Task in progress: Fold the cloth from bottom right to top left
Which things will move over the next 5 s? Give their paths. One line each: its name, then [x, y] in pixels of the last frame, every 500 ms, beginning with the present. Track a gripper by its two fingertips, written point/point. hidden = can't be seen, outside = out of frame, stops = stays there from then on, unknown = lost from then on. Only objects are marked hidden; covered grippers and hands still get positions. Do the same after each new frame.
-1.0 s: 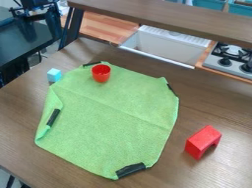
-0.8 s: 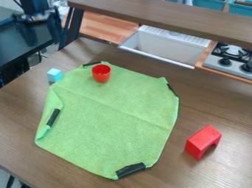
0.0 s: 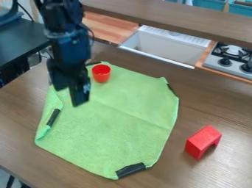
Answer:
green cloth: [109, 117] [109, 117] [109, 117] [109, 117] [109, 117] [109, 117] [105, 113] [100, 109] [98, 105] [97, 101] [93, 94]
robot gripper: [59, 90]/[78, 106] [75, 116]/[89, 144] [97, 137]/[111, 168] [105, 146]/[116, 172] [113, 155]/[121, 176] [118, 160]/[124, 175] [109, 149]/[115, 157] [100, 138]/[106, 139] [93, 114]/[99, 114] [85, 88]/[92, 89] [80, 66]/[87, 67]

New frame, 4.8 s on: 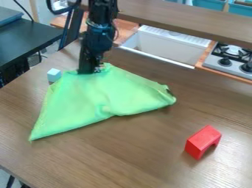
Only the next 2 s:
green cloth: [96, 98] [90, 89] [90, 83] [89, 78] [92, 79]
robot gripper: [81, 72]/[88, 73] [79, 58]/[86, 59] [82, 47]/[88, 48] [80, 41]/[87, 43] [79, 45]/[85, 47]

